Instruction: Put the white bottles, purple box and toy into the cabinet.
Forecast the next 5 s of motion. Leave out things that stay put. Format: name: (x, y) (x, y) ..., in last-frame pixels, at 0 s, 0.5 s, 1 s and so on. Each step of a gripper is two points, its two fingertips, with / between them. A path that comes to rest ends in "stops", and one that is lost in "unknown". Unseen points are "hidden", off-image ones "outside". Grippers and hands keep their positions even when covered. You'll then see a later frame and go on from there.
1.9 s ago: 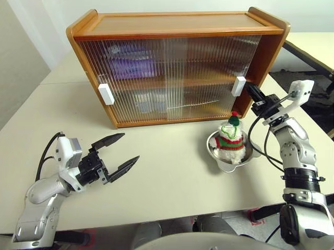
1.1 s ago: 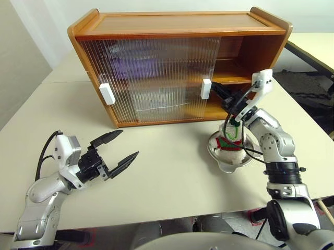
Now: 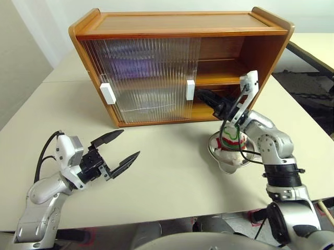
white plush toy with green hat and sweater: (229, 141) (231, 142) (233, 143) (232, 144) (232, 144) (232, 144) (235, 137) (238, 101) (235, 70) (230, 64) (232, 56)
left gripper: (124, 130)/(140, 151) (127, 132)/(142, 154) (130, 134)/(144, 157) (130, 130)/(145, 153) (132, 127)/(147, 149) (133, 125)/(149, 146) (133, 122)/(149, 143) (134, 119)/(150, 139) (134, 117)/(150, 137) (131, 122)/(147, 142) (131, 122)/(147, 142)
right gripper: (196, 92)/(198, 89) (210, 114)/(216, 107) (225, 135)/(234, 126) (231, 147)/(242, 137) (230, 144)/(238, 136) (229, 141)/(236, 135) (232, 134)/(239, 130) (237, 99)/(242, 96) (235, 68)/(240, 66) (231, 65)/(236, 62) (234, 58)/(241, 55)

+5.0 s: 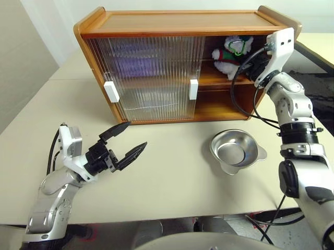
white plush toy with green hat and sweater: (232, 56) (231, 53) (230, 51) (232, 52) (229, 52) (228, 53) stops
steel bowl with ear tabs: (236, 151) (237, 151) (237, 152) (239, 152) (237, 151) (235, 149) (232, 147) (225, 129) (220, 114) (226, 101) (219, 98)
left gripper: (131, 122)/(147, 142) (132, 122)/(148, 142) (133, 122)/(149, 142) (134, 122)/(151, 142) (136, 124)/(151, 145) (136, 124)/(151, 145) (135, 124)/(151, 145) (136, 123)/(152, 144) (138, 123)/(153, 145) (137, 123)/(152, 145) (136, 126)/(151, 147)
right gripper: (234, 58)/(241, 55) (234, 64)/(243, 57) (233, 70)/(246, 58) (265, 126)/(268, 123) (267, 151)/(269, 149) (260, 152)/(261, 151) (252, 148)/(254, 149) (241, 132)/(243, 134) (233, 119)/(235, 122) (237, 107)/(238, 110) (230, 104)/(231, 107)

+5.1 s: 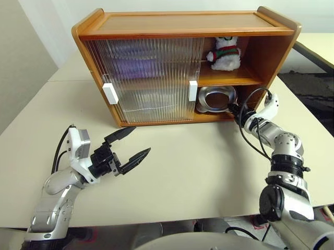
ribbed glass sliding door with white handle: (156, 79) (156, 79) (155, 79) (155, 79) (156, 79) (159, 79) (170, 78) (192, 78) (212, 77) (217, 76) (222, 76)
left gripper: (136, 127)/(151, 147) (135, 125)/(151, 146) (135, 124)/(151, 145) (135, 123)/(151, 144) (136, 122)/(152, 143) (140, 120)/(155, 140) (142, 117)/(158, 137) (145, 112)/(160, 133) (145, 111)/(160, 133) (144, 114)/(159, 135) (140, 117)/(155, 137)
right gripper: (228, 104)/(230, 107) (228, 101)/(229, 104) (212, 114)/(215, 114) (190, 112)/(193, 110) (179, 95)/(181, 93) (183, 87)/(185, 86) (193, 85)/(196, 84) (212, 84)/(215, 83) (231, 84)/(234, 83) (237, 83)/(240, 82) (237, 87)/(242, 85)

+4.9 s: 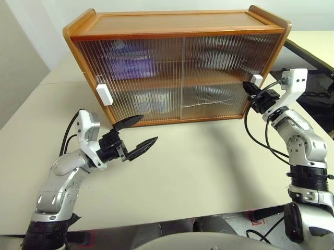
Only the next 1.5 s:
ribbed glass sliding door with white handle: (222, 76) (226, 76) (232, 75) (234, 74)
white plush toy with green hat and sweater: (219, 51) (223, 50) (229, 50) (233, 49)
steel bowl with ear tabs: (214, 93) (216, 93) (222, 93) (225, 92)
left gripper: (144, 116)/(158, 136) (108, 127)/(128, 139) (67, 134)/(93, 137) (67, 128)/(93, 130)
right gripper: (242, 82)/(245, 81) (243, 108)/(253, 102) (281, 123)/(295, 119) (301, 124)/(319, 123)

